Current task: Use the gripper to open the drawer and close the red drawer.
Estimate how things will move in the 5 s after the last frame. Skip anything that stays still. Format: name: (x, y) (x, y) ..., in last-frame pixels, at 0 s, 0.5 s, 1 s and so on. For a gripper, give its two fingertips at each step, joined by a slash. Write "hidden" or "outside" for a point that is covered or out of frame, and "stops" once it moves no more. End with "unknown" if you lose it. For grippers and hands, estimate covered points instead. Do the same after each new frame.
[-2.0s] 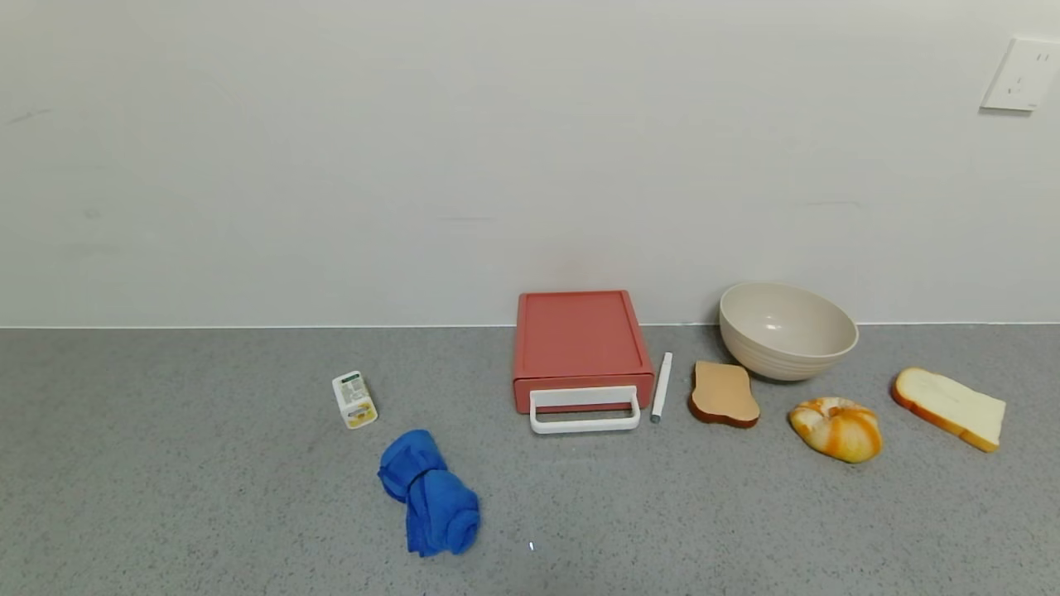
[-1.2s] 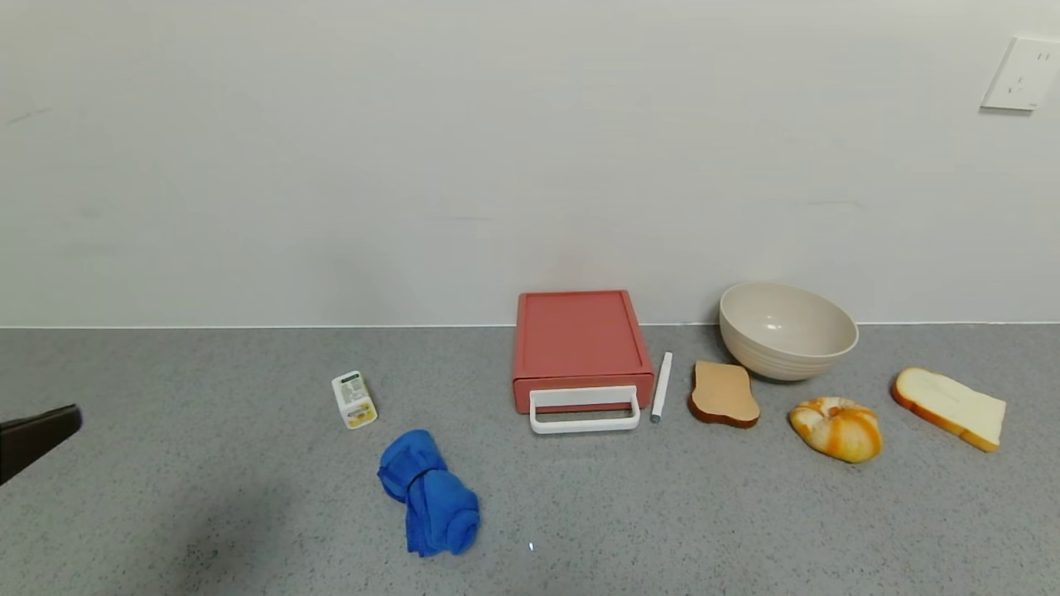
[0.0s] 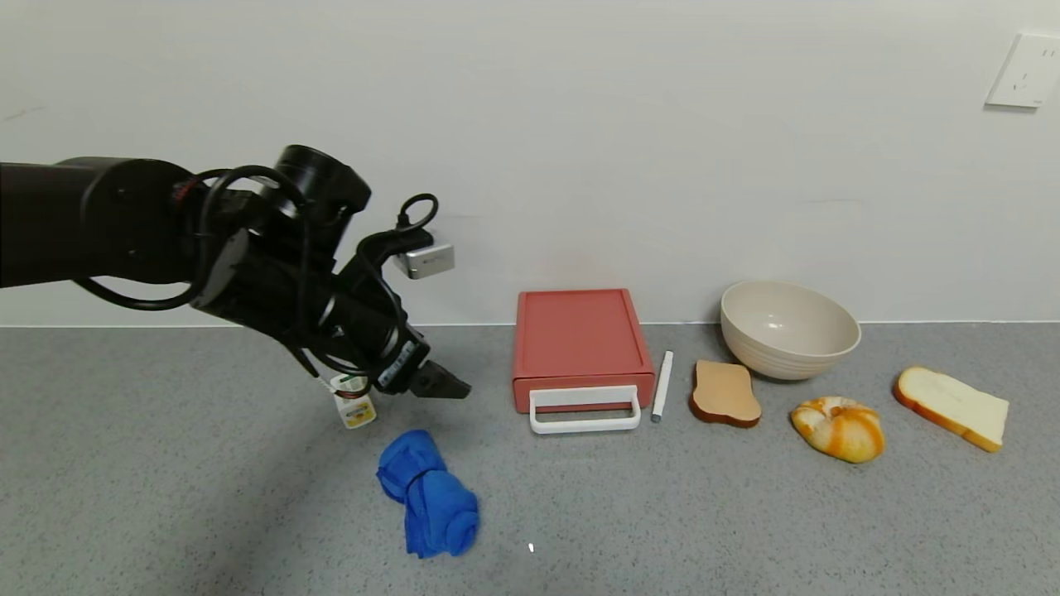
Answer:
red drawer with white handle: (583, 366) (583, 366) (583, 366) (583, 366) (583, 366) (583, 366) (583, 366) (583, 368) (585, 377) (585, 390) (586, 402)
robot's left gripper: (421, 346)/(467, 395) (519, 379)/(559, 437) (594, 401)/(634, 463) (619, 419)/(657, 480) (630, 418)/(666, 477) (632, 415)/(667, 473) (628, 414)/(662, 473) (621, 428)/(656, 489) (622, 447)/(660, 508) (621, 463)/(664, 527) (619, 482)/(668, 550)

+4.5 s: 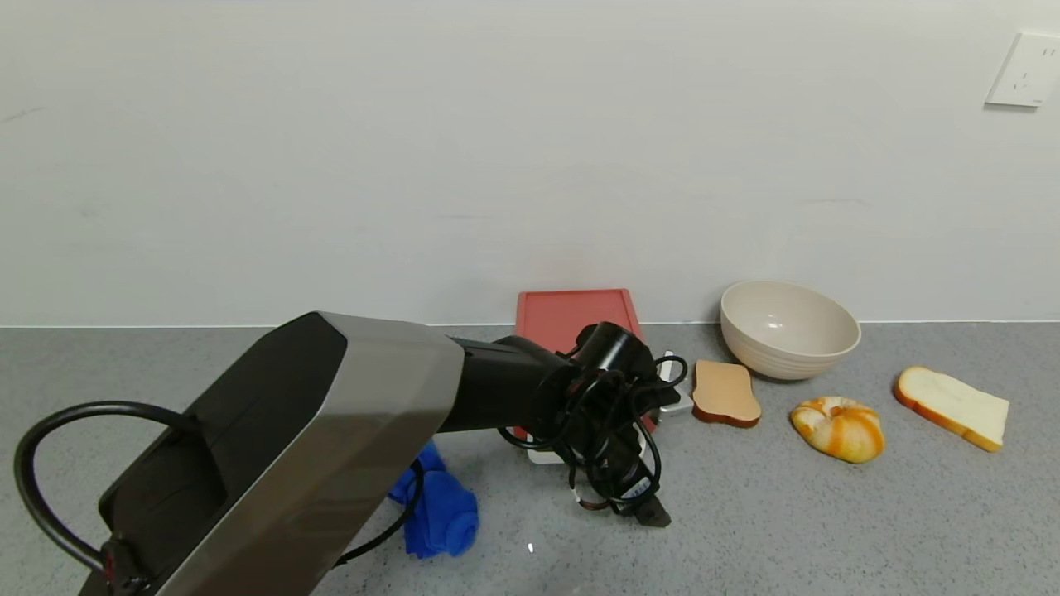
red drawer with white handle: (585, 391) (586, 403) (588, 416) (588, 425) (590, 438) (590, 445) (591, 455) stops
robot's left gripper: (621, 464)/(665, 529) (619, 484)/(668, 552) (624, 499)/(680, 567) (622, 513)/(683, 582) (623, 527)/outside (623, 536)/outside (627, 543)/outside (625, 536)/outside (620, 510)/(690, 583) (598, 470)/(676, 544) (521, 415)/(607, 466)

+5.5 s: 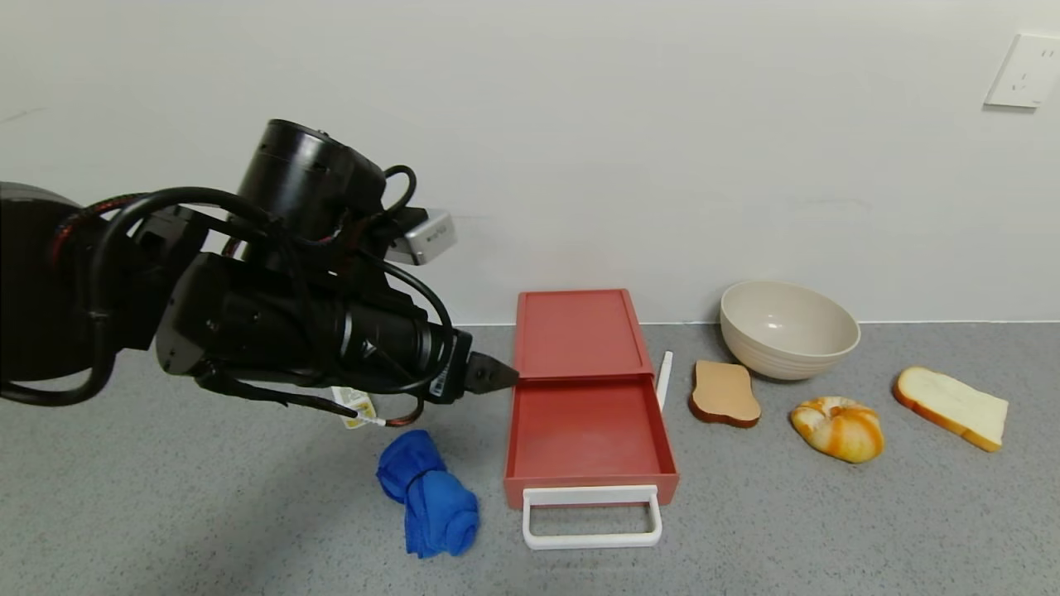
robot's left gripper: (437, 362)/(519, 388) (379, 330)/(460, 342) (369, 335)/(449, 346) (366, 341)/(447, 351) (348, 350)/(436, 340) (356, 368)/(444, 358) (382, 410)/(474, 401) (433, 466)/(535, 461) (463, 508)/(565, 504) (488, 547)/(589, 554) (527, 562)/(627, 571)

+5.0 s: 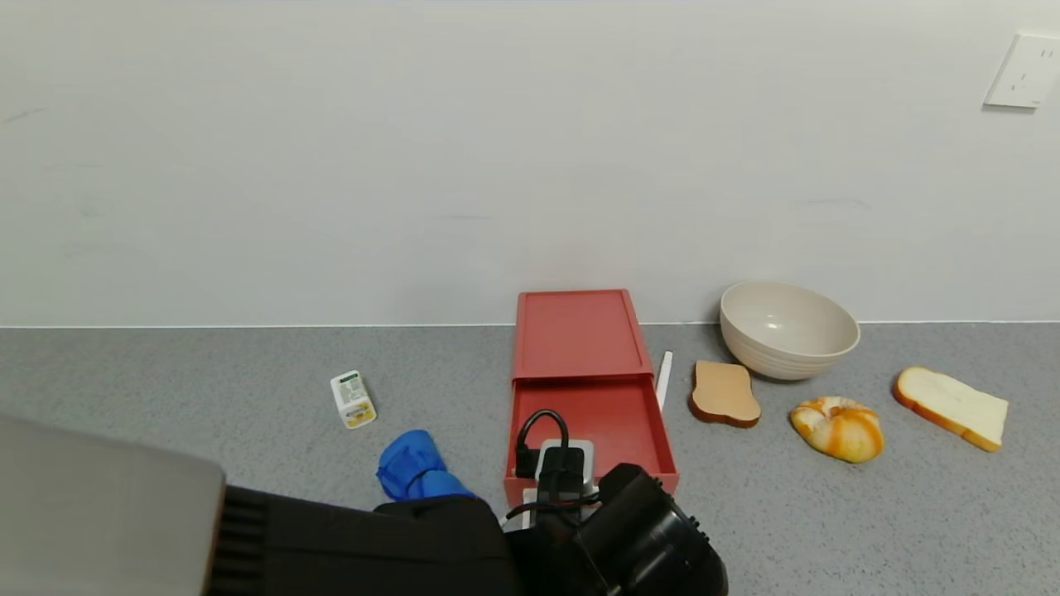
robot's left gripper: (527, 562)/(627, 571) (538, 570)/(636, 577) (542, 576)/(638, 579) (536, 577)/(630, 580) (549, 567)/(641, 566) (543, 561)/(635, 562) (542, 554)/(633, 556) (544, 549)/(633, 552) (544, 533)/(632, 536) (542, 526)/(629, 529) (546, 534)/(635, 538)

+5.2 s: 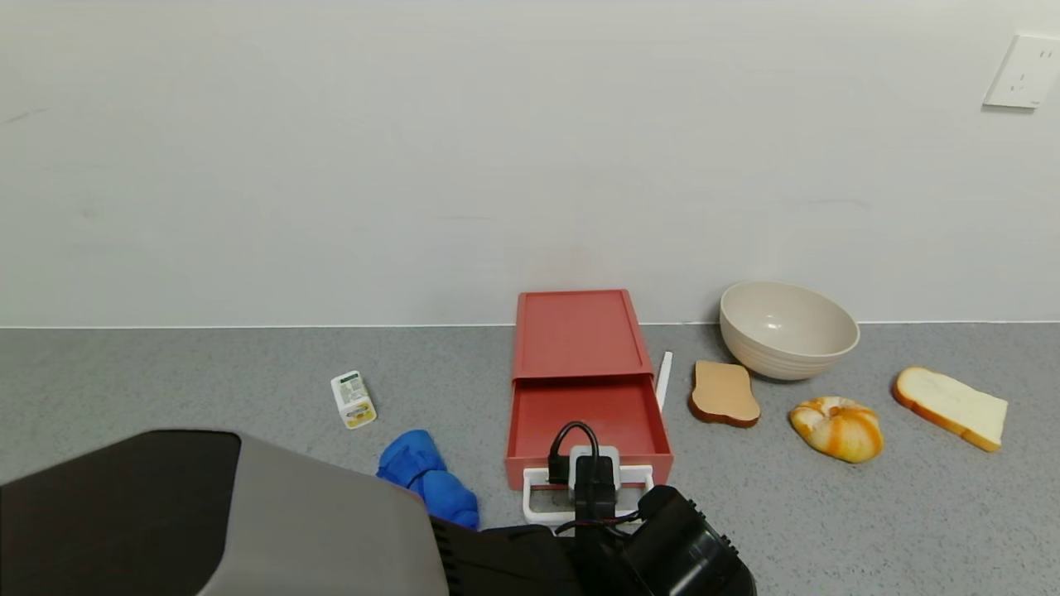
red drawer with white handle: (590, 439) (590, 437) (589, 433) (588, 422) (587, 413) (586, 403) (585, 392) (585, 382) (583, 373) stops
robot's left gripper: (549, 541)/(639, 546) (547, 534)/(635, 538) (546, 527)/(631, 531) (544, 506)/(627, 510) (542, 496)/(624, 500) (541, 479)/(621, 483) (541, 467)/(618, 471) (538, 450)/(612, 453) (539, 439)/(612, 443) (537, 429)/(610, 433) (535, 421)/(606, 425)

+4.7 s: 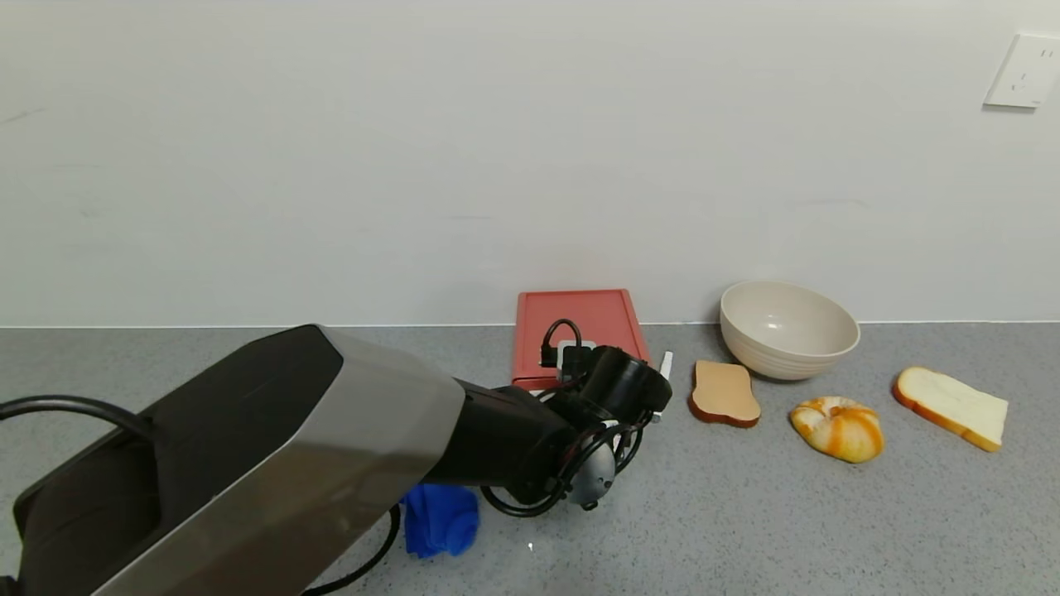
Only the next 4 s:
robot's left gripper: (536, 425)/(608, 429) (535, 422)/(606, 425) (533, 426)/(607, 432) (494, 408)/(581, 422) (409, 380)/(516, 404) (266, 420)/(377, 472) (63, 479)/(184, 533) outside/(15, 593) outside

